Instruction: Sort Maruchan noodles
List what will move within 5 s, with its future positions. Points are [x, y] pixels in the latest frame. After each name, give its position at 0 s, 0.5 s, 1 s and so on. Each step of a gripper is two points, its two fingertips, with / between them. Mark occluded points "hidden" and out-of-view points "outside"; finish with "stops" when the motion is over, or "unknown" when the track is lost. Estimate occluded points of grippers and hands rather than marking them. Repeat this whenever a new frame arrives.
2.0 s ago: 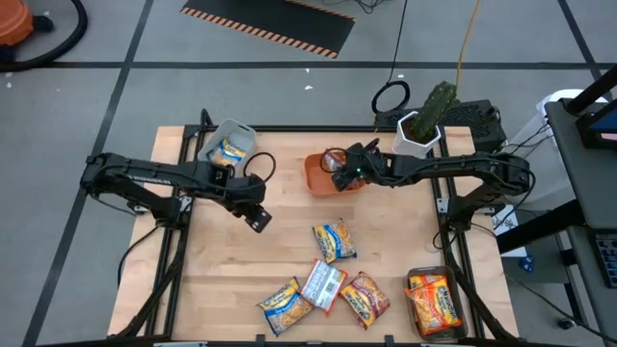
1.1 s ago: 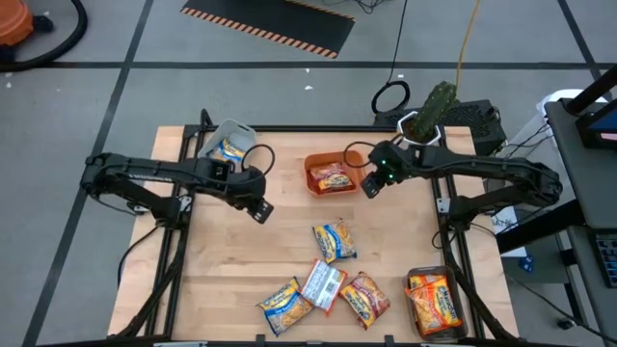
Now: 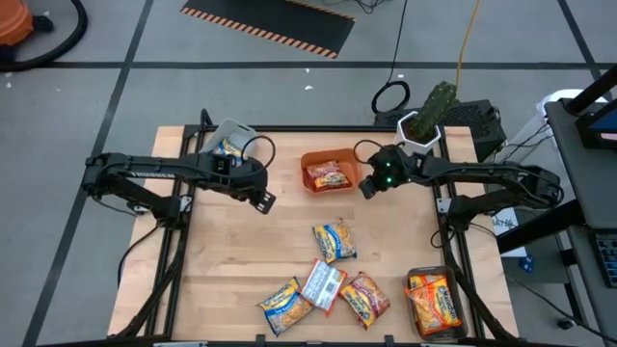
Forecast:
blue noodle packet: [335, 241] [335, 241] [335, 241] [335, 241] [335, 241] [335, 241] [335, 241] [334, 240] [331, 238] [327, 232] [334, 214]
robot's left gripper: [259, 192]/[265, 196] [259, 200]/[263, 206] [250, 216]/[254, 222] [245, 246]/[247, 253] [249, 244]/[253, 250] [256, 232]/[261, 237] [269, 247]/[272, 253] [265, 246]/[268, 252] [260, 245]/[263, 251] [266, 244]/[268, 251] [290, 225]/[293, 238]
robot's right gripper: [358, 185]/[359, 185] [352, 201]/[352, 201] [355, 233]/[355, 233] [354, 242]/[354, 242] [359, 234]/[361, 232] [361, 240]/[366, 232] [353, 253]/[356, 243] [347, 258]/[352, 249] [344, 257]/[345, 255] [331, 249]/[331, 249] [339, 220]/[339, 220]

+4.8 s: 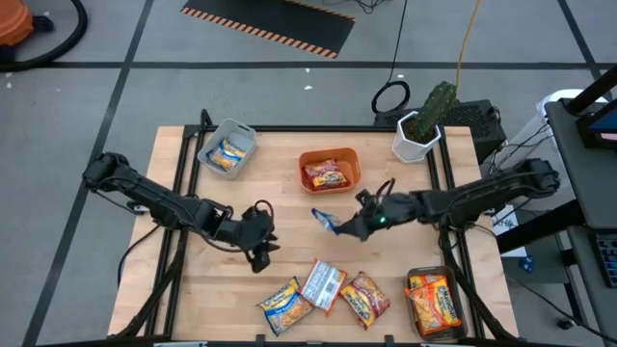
blue noodle packet: [327, 221] [345, 204] [345, 188] [345, 173] [340, 161] [337, 164] [333, 165] [329, 166] [325, 168] [328, 155] [328, 151]
robot's left gripper: [278, 239]/[280, 247] [307, 194]/[311, 212] [316, 162]/[321, 176] [321, 161]/[325, 176] [320, 162]/[323, 178] [317, 158]/[314, 174] [312, 164]/[306, 177] [314, 152]/[310, 167] [321, 161]/[315, 177] [323, 151]/[323, 164] [321, 148]/[322, 155]
robot's right gripper: [334, 229]/[334, 229] [346, 205]/[346, 205] [351, 182]/[351, 182] [350, 173]/[350, 173] [345, 162]/[345, 162] [341, 164]/[341, 164] [321, 164]/[321, 164] [322, 164]/[322, 164] [327, 157]/[327, 157] [336, 145]/[336, 145] [342, 133]/[341, 134]

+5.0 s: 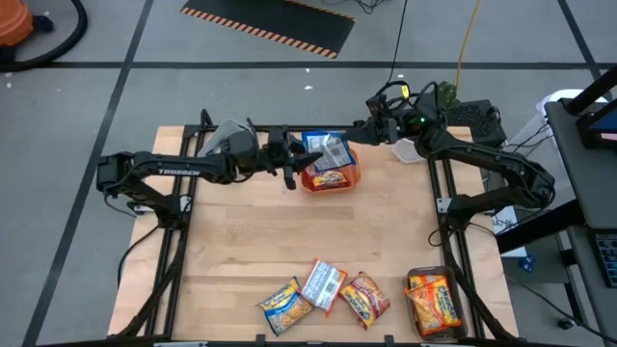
blue noodle packet: [328, 151] [317, 133] [275, 133] [239, 138] [232, 143] stops
robot's left gripper: [321, 148]/[322, 155] [310, 132]/[312, 139] [269, 130]/[274, 136] [234, 134]/[240, 140] [219, 135]/[226, 141] [212, 138]/[219, 144] [213, 138]/[226, 147] [240, 147]/[254, 152] [267, 172]/[275, 182] [269, 182]/[274, 194] [262, 198]/[265, 212]
robot's right gripper: [342, 133]/[341, 134] [354, 99]/[349, 100] [353, 109]/[350, 109] [344, 118]/[343, 118] [344, 120]/[343, 119] [348, 116]/[346, 115] [351, 123]/[348, 123] [351, 142]/[347, 141] [344, 168]/[343, 167] [344, 217]/[347, 217] [341, 268]/[345, 265]

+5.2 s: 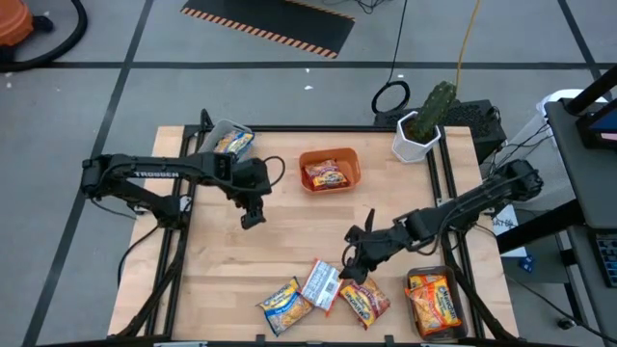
orange noodle packet: [323, 286] [323, 286] [323, 286] [323, 286] [329, 282] [324, 252] [318, 227] [310, 206] [303, 185] [308, 183] [311, 179]
robot's left gripper: [262, 207]/[264, 222] [264, 222]/[268, 237] [265, 219]/[271, 233] [265, 212]/[273, 226] [265, 200]/[275, 213] [265, 205]/[275, 218] [285, 208]/[291, 223] [293, 195]/[298, 214] [299, 181]/[306, 199] [304, 177]/[310, 191] [308, 178]/[312, 186]
robot's right gripper: [339, 276]/[343, 271] [343, 282]/[345, 269] [346, 283]/[344, 269] [343, 280]/[341, 270] [352, 274]/[351, 274] [336, 247]/[336, 247] [314, 218]/[314, 218] [316, 194]/[316, 194] [310, 181]/[310, 181] [312, 181]/[312, 181] [318, 172]/[319, 172]

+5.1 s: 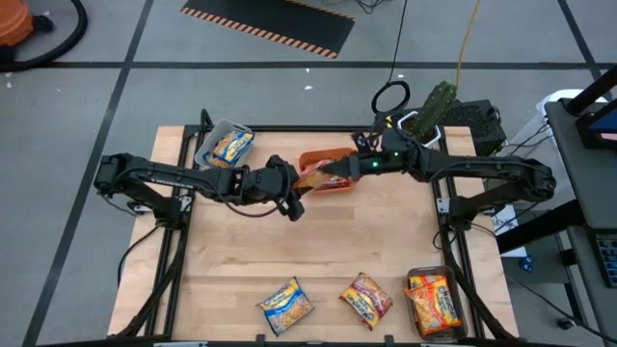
orange noodle packet: [311, 178] [308, 187] [302, 197] [296, 203] [303, 190] [312, 185] [316, 181] [341, 210] [370, 247] [399, 284] [414, 294]
robot's left gripper: [308, 178]/[312, 186] [307, 195]/[309, 202] [291, 204]/[291, 210] [285, 209]/[284, 215] [297, 197]/[296, 203] [305, 192]/[306, 198] [310, 190]/[311, 196] [303, 179]/[307, 190] [276, 180]/[281, 193] [265, 197]/[268, 212] [264, 195]/[271, 210]
robot's right gripper: [320, 168]/[320, 167] [338, 149]/[340, 147] [321, 181]/[324, 174] [307, 201]/[311, 188] [309, 196]/[311, 184] [316, 193]/[314, 185] [317, 184]/[317, 181] [324, 189]/[324, 186] [356, 226]/[355, 224] [400, 285]/[401, 280] [444, 301]/[443, 295]

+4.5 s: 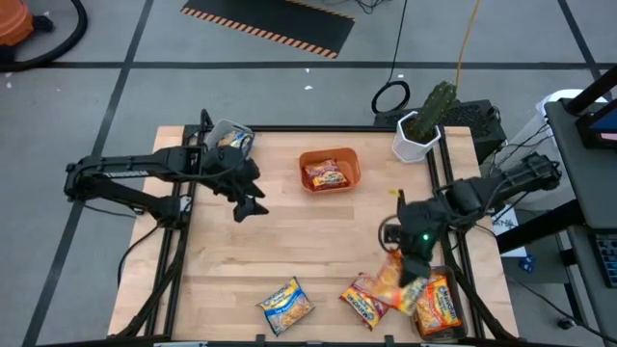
orange noodle packet: [399, 284] [414, 294] [430, 303] [437, 308] stops
robot's left gripper: [265, 197]/[268, 212] [264, 195]/[271, 210] [266, 190]/[276, 202] [270, 201]/[280, 211] [273, 230]/[283, 244] [275, 230]/[284, 247] [277, 228]/[283, 245] [269, 232]/[272, 250] [267, 231]/[271, 249] [269, 222]/[277, 240] [268, 220]/[280, 234]
robot's right gripper: [400, 285]/[401, 280] [444, 301]/[443, 295] [451, 309]/[448, 303] [450, 310]/[445, 299] [441, 302]/[439, 292] [402, 277]/[405, 271] [372, 277]/[380, 273] [365, 282]/[373, 277] [366, 281]/[370, 277] [360, 280]/[360, 280] [360, 285]/[361, 285]

